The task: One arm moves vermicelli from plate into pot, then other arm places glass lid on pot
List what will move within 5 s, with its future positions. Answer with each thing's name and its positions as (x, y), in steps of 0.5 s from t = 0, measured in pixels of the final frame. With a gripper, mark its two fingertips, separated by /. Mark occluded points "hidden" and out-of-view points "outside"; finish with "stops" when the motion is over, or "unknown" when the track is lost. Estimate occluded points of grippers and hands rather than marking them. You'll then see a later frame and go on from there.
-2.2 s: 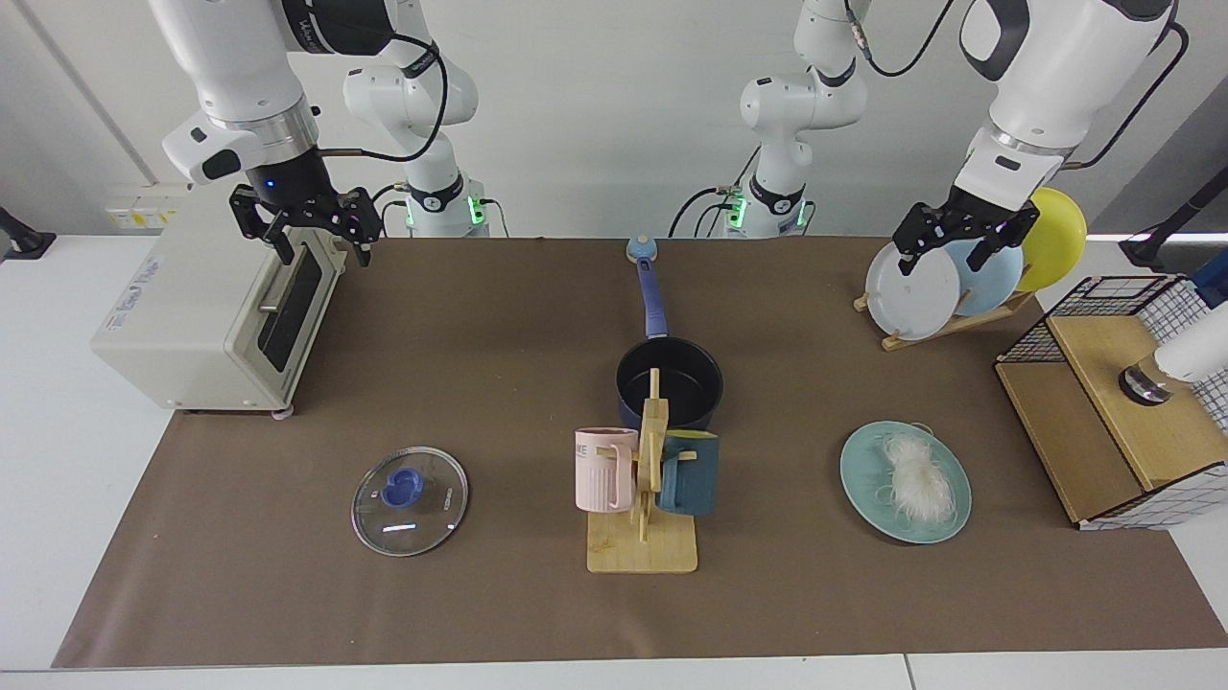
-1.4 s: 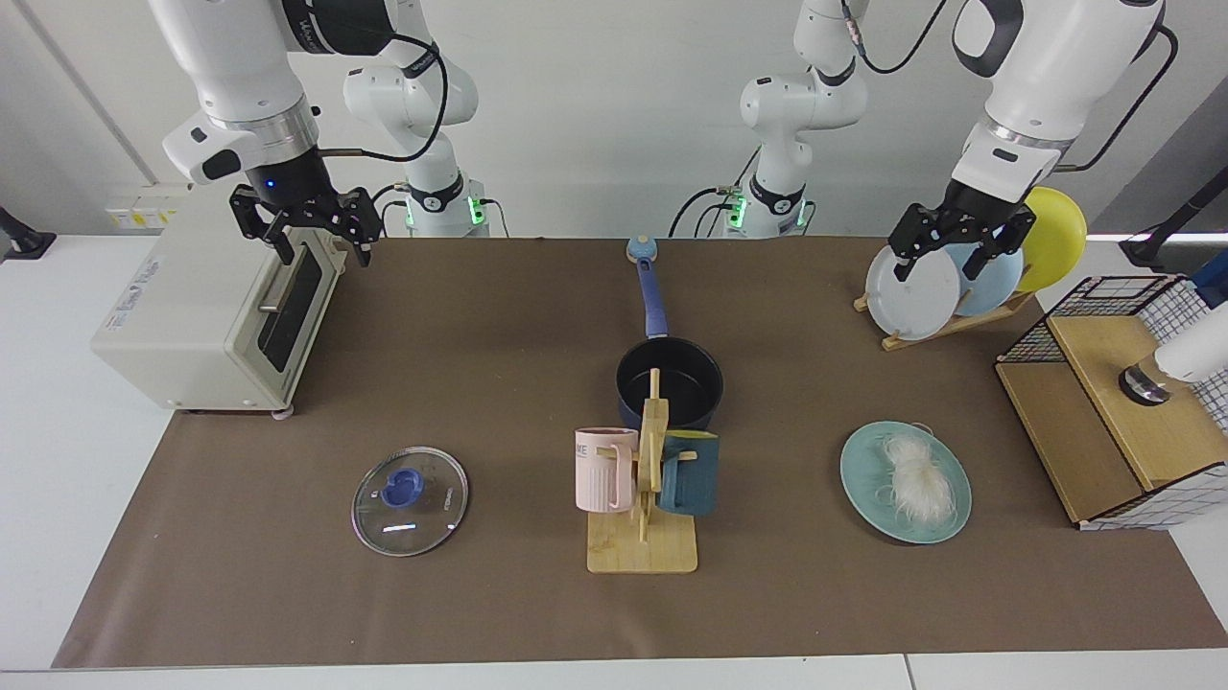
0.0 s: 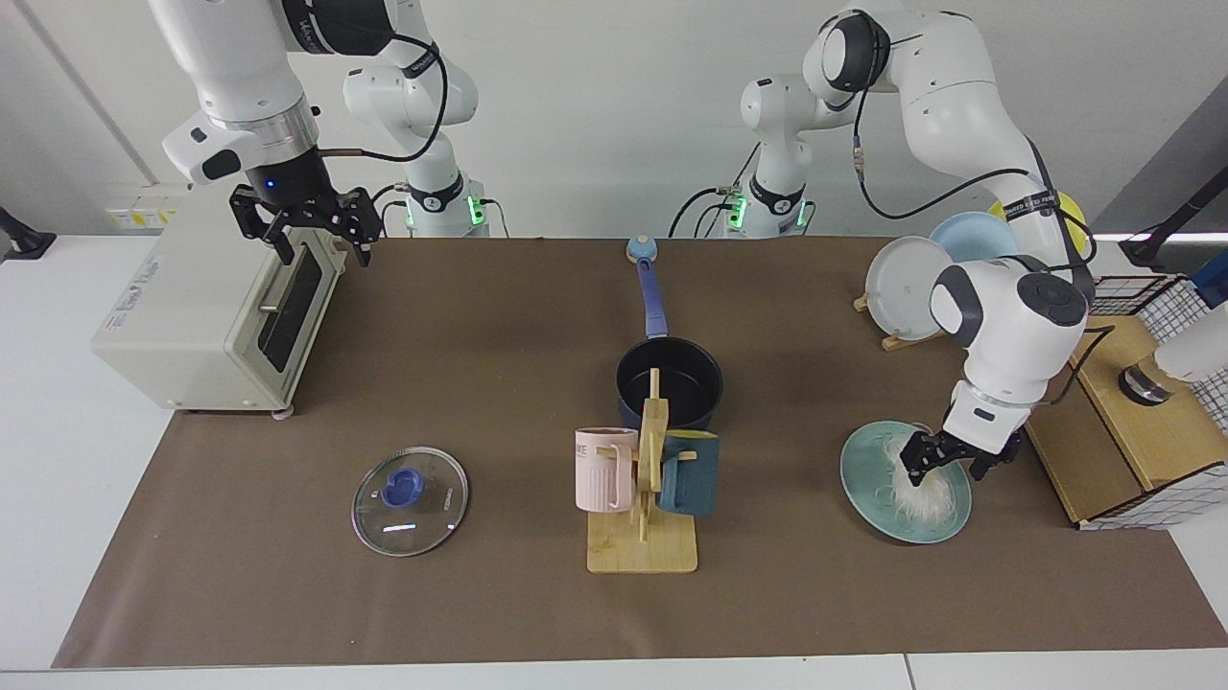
white vermicelli bundle: (919, 481) (922, 489) (932, 491) (860, 438) (736, 394) (683, 391) (672, 394) (665, 396) stops
glass lid with blue knob: (409, 500) (409, 500) (409, 500) (409, 500) (409, 500) (409, 500) (409, 500) (409, 500) (410, 500) (411, 498) (423, 471)
robot's left gripper: (915, 482)/(972, 477) (890, 494)/(943, 487) (904, 498)/(933, 495) (864, 437)/(890, 433) (688, 376)/(713, 376) (662, 388)/(685, 389) (650, 395)/(671, 396) (647, 392)/(698, 393) (754, 352)/(814, 347) (864, 293)/(924, 289) (909, 288)/(970, 288)
robot's right gripper: (295, 262)/(366, 264) (295, 262)/(366, 264) (271, 260)/(341, 265) (291, 284)/(361, 286) (338, 450)/(406, 448) (364, 502)/(425, 500) (370, 507)/(429, 506) (374, 511)/(434, 510) (374, 504)/(433, 503) (386, 499)/(422, 499) (389, 479)/(426, 480)

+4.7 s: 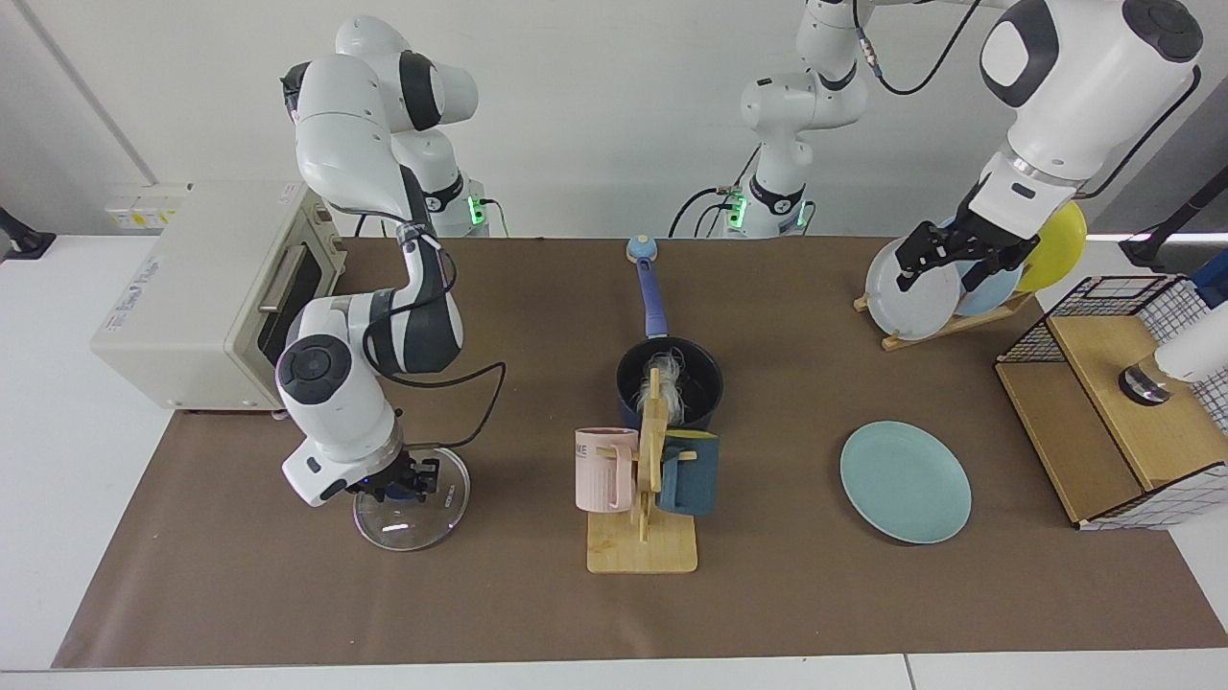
glass lid with blue knob: (411, 496) (434, 449) (496, 389) (583, 357) (650, 379) (666, 378) (667, 373) (670, 367) stops
robot's left gripper: (903, 287)/(964, 287) (905, 284)/(965, 285) (935, 289)/(997, 289) (917, 287)/(980, 288) stops
robot's right gripper: (386, 497)/(422, 497) (411, 446)/(449, 448) (473, 376)/(512, 380) (563, 346)/(600, 350) (632, 371)/(667, 373) (648, 369)/(682, 370) (657, 364)/(688, 365) (666, 364)/(682, 365) (679, 362)/(679, 363) (680, 356)/(680, 356) (700, 312)/(700, 312)

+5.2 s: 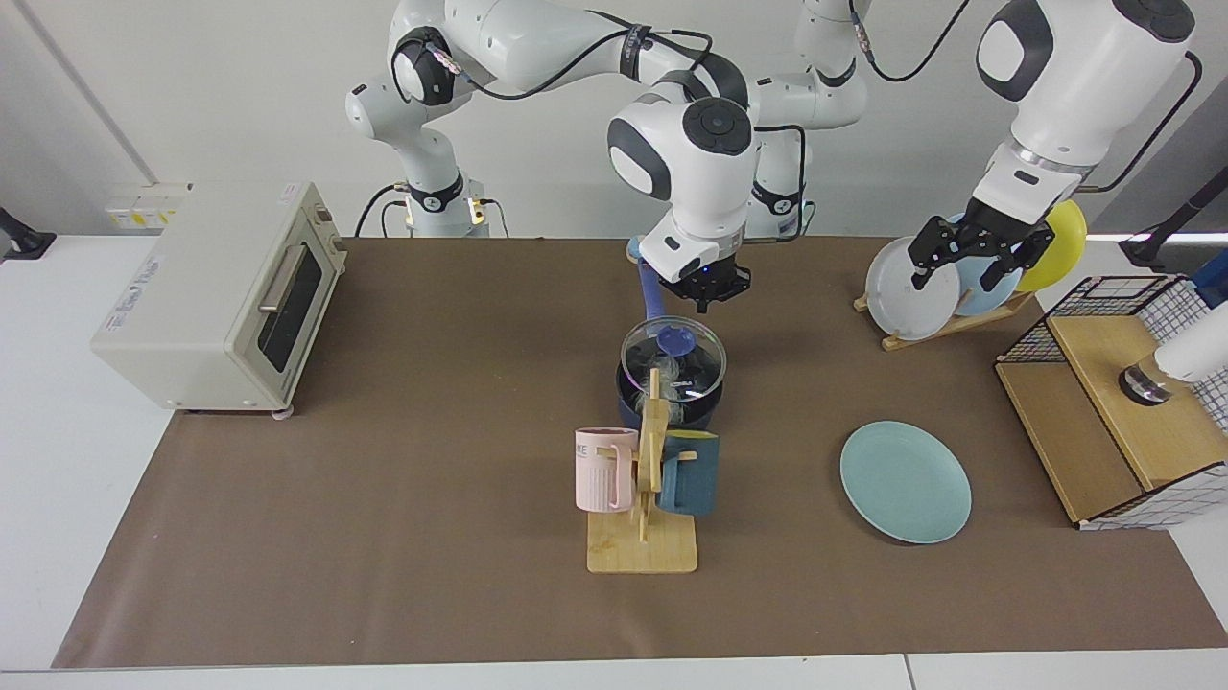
robot's right gripper: (702, 310)/(702, 310) (691, 327)/(692, 327) (679, 329)/(679, 329) (675, 336)/(675, 336) (674, 342)/(675, 342) (673, 349)/(674, 349) (668, 347)/(688, 348) (644, 303)/(703, 304) (519, 282)/(584, 288) (357, 332)/(423, 340) (373, 371)/(432, 380)

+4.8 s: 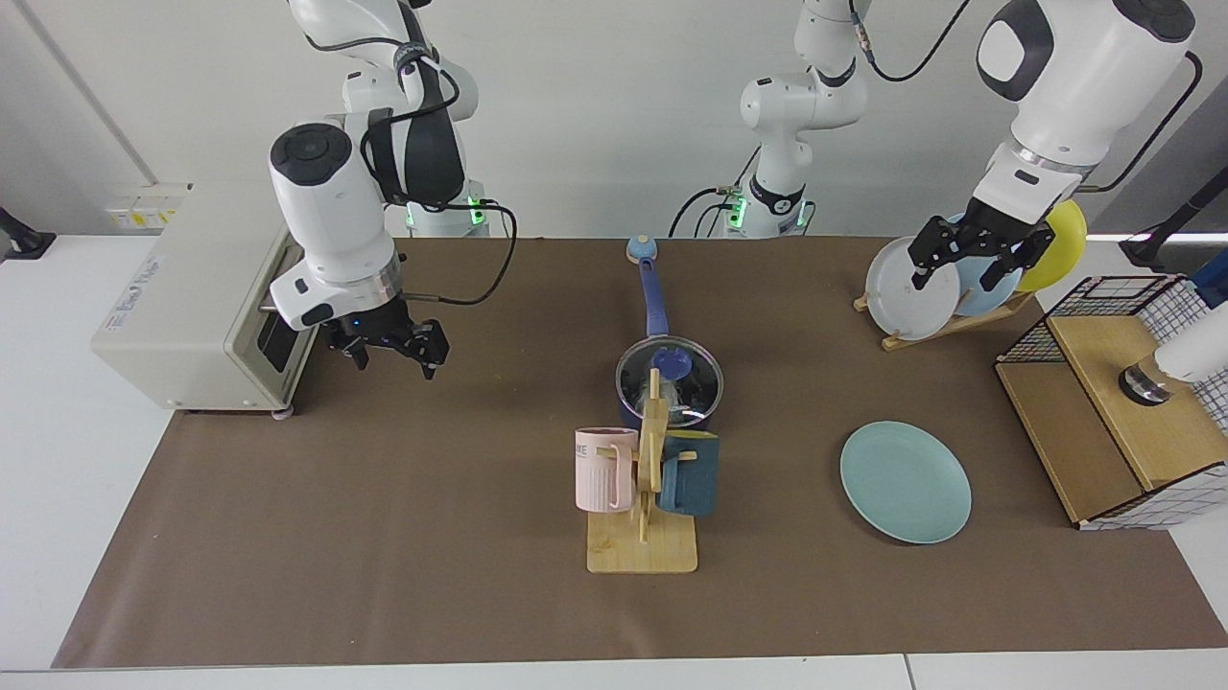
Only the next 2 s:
robot's right gripper: (369, 367)/(430, 376) (376, 344)/(433, 353) (342, 313)/(401, 321) (330, 317)/(391, 323) (319, 317)/(380, 324)

